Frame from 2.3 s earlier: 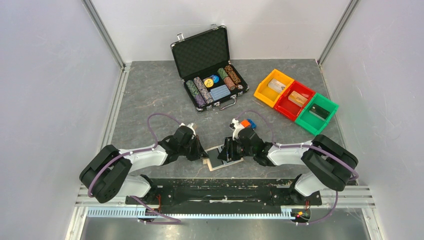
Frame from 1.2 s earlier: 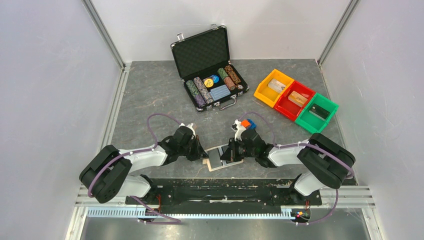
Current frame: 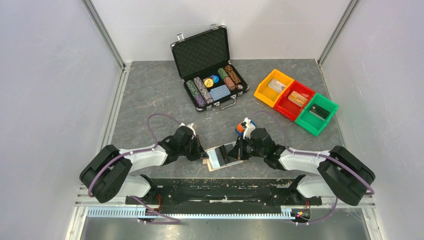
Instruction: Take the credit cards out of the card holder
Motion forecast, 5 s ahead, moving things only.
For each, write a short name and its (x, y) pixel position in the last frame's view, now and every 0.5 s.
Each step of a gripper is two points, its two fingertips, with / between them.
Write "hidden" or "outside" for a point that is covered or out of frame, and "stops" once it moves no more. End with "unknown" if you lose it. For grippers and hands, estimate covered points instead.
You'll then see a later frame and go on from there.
black credit card: (222, 155) (225, 153) (227, 151) (228, 143) (230, 135) (227, 136) (227, 138) (226, 139) (223, 140) (224, 145) (227, 154)
robot's left gripper: (208, 156)/(208, 156) (204, 156)/(208, 155) (204, 148)/(214, 145) (213, 138)/(224, 133) (214, 136)/(225, 130) (216, 136)/(224, 131) (220, 138)/(221, 138) (220, 136)/(220, 136) (217, 137)/(217, 137) (219, 140)/(219, 140) (222, 149)/(222, 149)
robot's right gripper: (228, 155)/(228, 155) (231, 152)/(231, 152) (233, 151)/(233, 151) (232, 142)/(232, 142) (234, 137)/(234, 137) (231, 140)/(231, 140) (230, 144)/(230, 144) (226, 146)/(232, 138) (230, 133)/(237, 128) (229, 138)/(233, 133) (225, 149)/(225, 144)

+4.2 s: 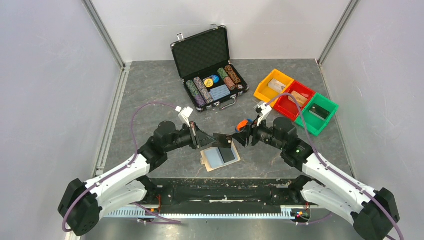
black credit card: (223, 141) (226, 149) (229, 158) (228, 157) (230, 150) (234, 139) (235, 136) (230, 148) (226, 158) stops
robot's left gripper: (216, 139)/(216, 139) (221, 145)/(221, 145) (222, 151)/(222, 151) (220, 151)/(222, 152) (217, 134)/(221, 140) (228, 128)/(229, 130) (232, 130)/(232, 130) (230, 141)/(230, 141) (224, 153)/(224, 153) stops
robot's right gripper: (232, 135)/(239, 129) (226, 145)/(227, 139) (223, 150)/(224, 146) (223, 151)/(223, 151) (228, 131)/(228, 131) (238, 127)/(238, 127) (239, 128)/(239, 128) (237, 139)/(239, 135) (237, 146)/(238, 140) (232, 155)/(232, 151) (231, 152)/(231, 152)

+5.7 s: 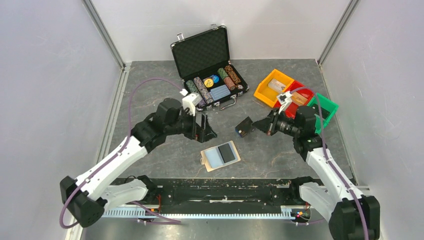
black credit card: (244, 127) (301, 104) (319, 108) stops
robot's left gripper: (203, 129)/(216, 135) (181, 129)/(198, 134) stops
robot's right gripper: (252, 124)/(252, 124) (307, 104)/(307, 104) (331, 109)/(331, 109) (329, 106)/(329, 106) (327, 107)/(327, 107) (324, 109)/(324, 109) (325, 110)/(325, 110) (324, 107)/(325, 109) (326, 103)/(328, 105) (324, 95)/(326, 97) (324, 104)/(326, 106)

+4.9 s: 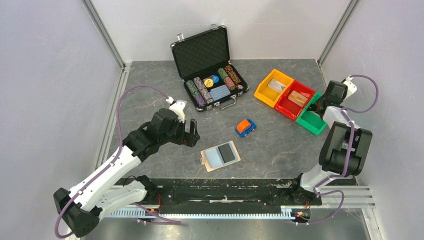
robot's left gripper: (181, 132)/(198, 137) (181, 132)/(198, 137) (182, 133)/(199, 137) (187, 140)/(203, 143) (202, 151)/(213, 150) (214, 151)/(218, 150) (210, 154)/(213, 153) (207, 153)/(211, 152) (213, 149)/(218, 148) (215, 151)/(220, 150) (216, 152)/(220, 151)
robot's right gripper: (324, 103)/(326, 104) (325, 108)/(327, 109) (320, 98)/(322, 100) (282, 112)/(286, 113) (240, 145)/(244, 143) (233, 151)/(237, 149) (228, 150)/(231, 149) (228, 154)/(230, 153) stops

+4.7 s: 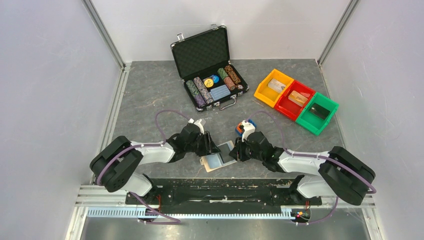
black credit card: (226, 153) (225, 154) (225, 154) (225, 154) (225, 154) (225, 154) (224, 155) (224, 155) (222, 155) (218, 155) (215, 152)
robot's left gripper: (215, 152)/(220, 151) (217, 153)/(220, 152) (218, 154)/(221, 153) (219, 155)/(221, 154) (221, 154)/(221, 154) (221, 154)/(221, 153) (220, 154)/(220, 154) (220, 155)/(220, 155) (220, 155)/(220, 155) (215, 155)/(215, 155) (209, 150)/(209, 150)

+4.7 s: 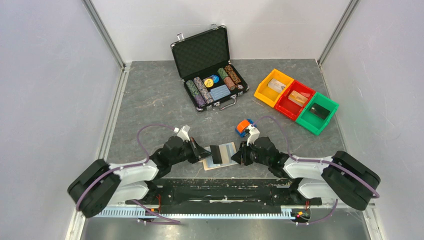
black credit card: (216, 154) (214, 151) (213, 147) (213, 146) (213, 143) (213, 141) (214, 138) (213, 148) (210, 161) (209, 164) (208, 166)
robot's left gripper: (212, 153)/(212, 153) (208, 152)/(208, 152) (208, 147)/(208, 147) (208, 145)/(208, 145) (207, 143)/(207, 143) (205, 146)/(207, 140) (193, 139)/(202, 134) (196, 139)/(204, 142) (212, 147)/(214, 154) (215, 151)/(216, 158) (216, 157)/(216, 157)
robot's right gripper: (232, 157)/(233, 157) (227, 154)/(231, 148) (224, 159)/(227, 150) (218, 156)/(219, 150) (217, 152)/(219, 149) (217, 148)/(217, 148) (222, 140)/(222, 140) (223, 148)/(223, 148) (220, 160)/(220, 160) stops

